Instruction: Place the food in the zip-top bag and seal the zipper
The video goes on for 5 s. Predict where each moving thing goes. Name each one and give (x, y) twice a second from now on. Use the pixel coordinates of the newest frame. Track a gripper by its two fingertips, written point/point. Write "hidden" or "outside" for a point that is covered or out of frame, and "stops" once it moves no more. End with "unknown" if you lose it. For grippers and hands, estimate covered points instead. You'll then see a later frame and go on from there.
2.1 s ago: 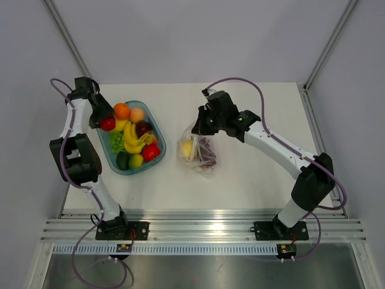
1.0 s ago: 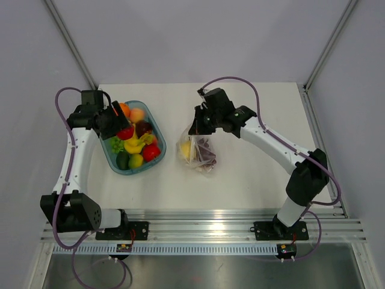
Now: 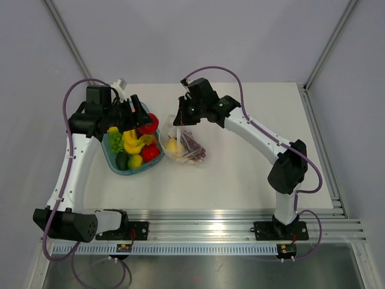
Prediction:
red apple: (148, 123) (166, 133) (169, 138) (170, 146) (172, 146) (173, 147) (173, 147) (173, 147) (173, 147) (173, 148) (175, 153)
orange: (122, 111) hidden hidden hidden (122, 111) (122, 111) (121, 112) (120, 110) (149, 113) (173, 135) (177, 137)
yellow lemon: (174, 146) (173, 147) (174, 149) (178, 152) (179, 153) (180, 153) (180, 153) (180, 153) (180, 153) (180, 153) hidden
robot's left gripper: (139, 125)/(152, 121) (158, 133)/(170, 129) (160, 138)/(175, 133) (137, 119)/(153, 112) (113, 121)/(128, 109) (112, 114)/(125, 101) (115, 116)/(125, 106) (112, 111)/(123, 102) (142, 114)/(157, 110) (168, 135)/(181, 131) (168, 136)/(186, 131)
robot's right gripper: (175, 124)/(175, 124) (177, 126)/(177, 126) (180, 123)/(180, 123) (181, 123)/(181, 123) (183, 124)/(183, 124) stops

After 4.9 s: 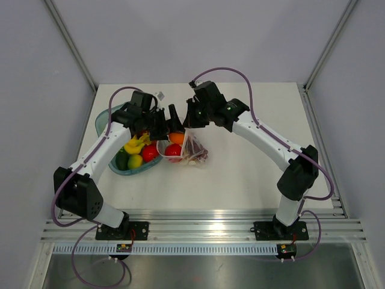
clear zip-top bag: (183, 144) (183, 145) (184, 145) (186, 128) (195, 139) (193, 140) stops
red apple: (174, 153) (178, 155) (180, 155) (190, 141) (197, 152) (200, 152) (201, 151) (199, 152) stops
orange: (177, 137) (179, 137) (182, 138) (189, 122) (200, 132) (199, 133) (196, 134) (193, 135) stops
yellow lemon: hidden (176, 148) (177, 148) (176, 133) (187, 141) (188, 145) (188, 148) (185, 150) stops
purple grape bunch: (197, 149) (198, 151) (199, 151) (196, 148) (207, 152) stops
robot's left gripper: (169, 138)/(186, 132) (162, 130)/(173, 127) (163, 150)/(166, 149) (174, 124)/(174, 124) (178, 135)/(178, 135) (168, 129)/(172, 129) (144, 119)/(162, 117) (117, 153)/(132, 146) (127, 161)/(143, 155) (126, 162)/(142, 158) (128, 163)/(140, 160)
robot's right gripper: (184, 125)/(184, 125) (185, 126)/(185, 126) (186, 126)/(186, 126) (199, 108)/(199, 108) (203, 129)/(203, 129) (202, 121)/(202, 121) (202, 118)/(202, 118) (200, 119)/(200, 119) (198, 120)/(198, 120) stops

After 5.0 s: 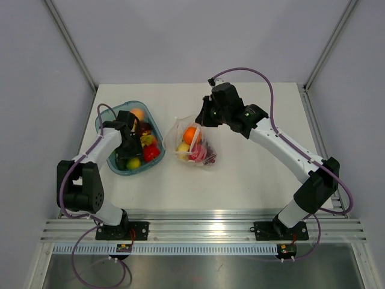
green-yellow mango: (133, 163) (137, 136) (167, 140) (177, 150) (177, 151) stops
dark green avocado: (121, 161) (122, 161) (122, 161) (122, 161) (122, 161) (122, 161) (125, 161) (126, 148) (148, 135) (178, 130) (186, 140)
robot's left gripper: (127, 163)/(139, 160) (128, 137)/(141, 134) (164, 131)/(176, 130) (153, 124)/(167, 122) (114, 150)/(127, 145) (116, 161)/(130, 156) (119, 164)/(130, 159) (117, 152)/(128, 146) (150, 129)/(161, 126) (173, 130)/(184, 129) (171, 137)/(190, 135)

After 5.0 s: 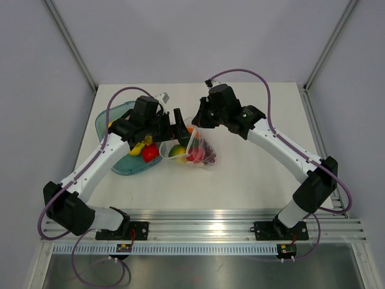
clear zip-top bag: (189, 144) (189, 144) (191, 144) (195, 119) (198, 148) (197, 148) stops
red apple: (196, 155) (196, 154) (197, 154) (203, 136) (206, 160) (205, 161) (204, 161) (204, 161) (204, 161) (204, 162) (202, 164)
orange: (191, 134) (192, 134) (192, 133) (195, 110) (197, 136) (195, 137) (194, 138) (194, 138) (194, 138) hidden hidden
green-yellow mango: (177, 153) (178, 152) (180, 151) (189, 128) (196, 152) (191, 154) (189, 156) stops
dark green avocado: (186, 140) (188, 139) (189, 139) (200, 117) (207, 142) (203, 144) (201, 145) (200, 145) (201, 145) hidden hidden
purple grape bunch: (208, 154) (208, 154) (209, 154) (206, 134) (208, 163) stops
robot's left gripper: (172, 138)/(190, 135) (152, 132)/(170, 128) (170, 147)/(170, 147) (184, 118)/(184, 118) (192, 137)/(198, 134) (176, 127)/(191, 124) (163, 126)/(181, 121) (172, 121)/(186, 113) (182, 121)/(183, 121) stops
robot's right gripper: (193, 122)/(193, 122) (194, 122)/(194, 122) (195, 121)/(195, 121) (201, 101)/(201, 101) (201, 128)/(201, 128) (198, 128)/(198, 128) (198, 128)/(198, 128) (197, 129)/(197, 129) (187, 134)/(200, 129) (182, 153)/(201, 141) (182, 160)/(199, 148)

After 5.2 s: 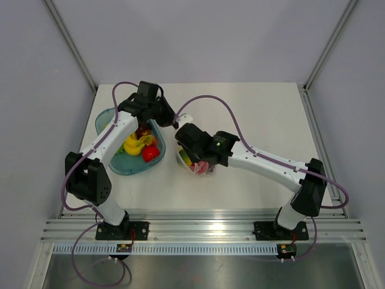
red apple: (201, 165) (201, 156) (203, 156) (204, 155) (204, 155) (203, 156) (206, 157) (213, 161) (213, 164) stops
orange: hidden (187, 136) (186, 137) (186, 139) (185, 140) (186, 140) (187, 141) (190, 145) (190, 147) stops
green-yellow mango: (187, 157) (189, 153) (192, 154) (194, 155) (194, 155) (194, 155) (198, 157) (209, 158) (210, 160) stops
dark green avocado: hidden (199, 140) (199, 141) (200, 141) (200, 141) hidden hidden (206, 149) (205, 151) stops
yellow lemon: hidden (181, 151) (182, 152) (182, 154) (183, 154) (183, 154) (185, 156) (192, 161) (192, 164) stops
purple grape bunch: (208, 165) hidden hidden hidden hidden hidden hidden (181, 155) (180, 157) stops
robot's left gripper: (180, 121)/(181, 120) (175, 120)/(175, 120) (176, 125)/(176, 125) (171, 127)/(172, 127) (171, 127)/(171, 127) (171, 127)/(171, 127) (169, 125)/(173, 121) (163, 117)/(175, 112) (176, 122)/(180, 130) (183, 133)/(185, 141) (186, 134)/(187, 139)
robot's right gripper: (192, 153)/(194, 152) (207, 133)/(207, 133) (192, 135)/(209, 123) (178, 133)/(193, 116) (171, 144)/(182, 127) (178, 138)/(179, 137) (187, 136)/(187, 136) (196, 139)/(196, 139) (199, 141)/(199, 141) stops

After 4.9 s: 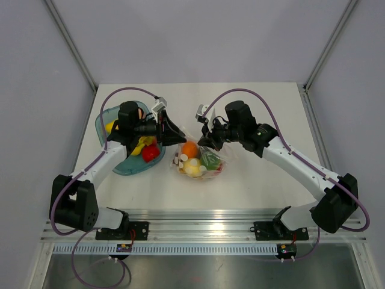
clear zip-top bag: (199, 156) (196, 155) (196, 157) (196, 158) (196, 158) (196, 158) (193, 158) (186, 148) (187, 139) (194, 132) (214, 119)
red apple: (213, 167) (209, 165) hidden hidden hidden hidden hidden hidden hidden (202, 148) (222, 134)
orange: (189, 150) (188, 148) (188, 148) (188, 149) (187, 149) (187, 149) (186, 148) (182, 139) (183, 129) (188, 123) (207, 111)
green-yellow mango: (210, 161) (209, 161) (208, 161) (208, 162) (208, 162) (208, 163) (205, 165) (198, 158) (197, 150) (205, 140) (227, 123)
dark green avocado: (205, 154) (203, 152) (203, 152) (203, 152) (203, 151) (203, 151) (201, 152) (196, 146) (197, 138) (202, 132) (223, 117)
yellow lemon: (192, 167) (190, 166) (190, 166) (189, 166) (189, 167) (188, 167) (185, 166) (179, 157) (178, 147) (184, 140) (206, 126)
purple grape bunch: (179, 160) (175, 156) (175, 155) (175, 155) (174, 156) (174, 156) (172, 154) (168, 144) (170, 134) (176, 129) (195, 120)
robot's left gripper: (186, 134)/(187, 139) (187, 135)/(187, 135) (187, 136)/(187, 136) (187, 136)/(187, 136) (186, 137)/(186, 137) (186, 137)/(186, 137) (185, 137)/(185, 137) (182, 127)/(182, 127) (179, 107)/(179, 107) (178, 103)/(178, 103) (206, 79)/(206, 80)
robot's right gripper: (199, 142)/(199, 142) (197, 143)/(199, 138) (181, 125)/(185, 118) (181, 135)/(183, 132) (181, 134)/(182, 132) (181, 133)/(182, 132) (189, 139)/(189, 138) (201, 148)/(202, 148) (216, 158)/(217, 157) (223, 152)/(224, 152) (256, 122)/(257, 122)

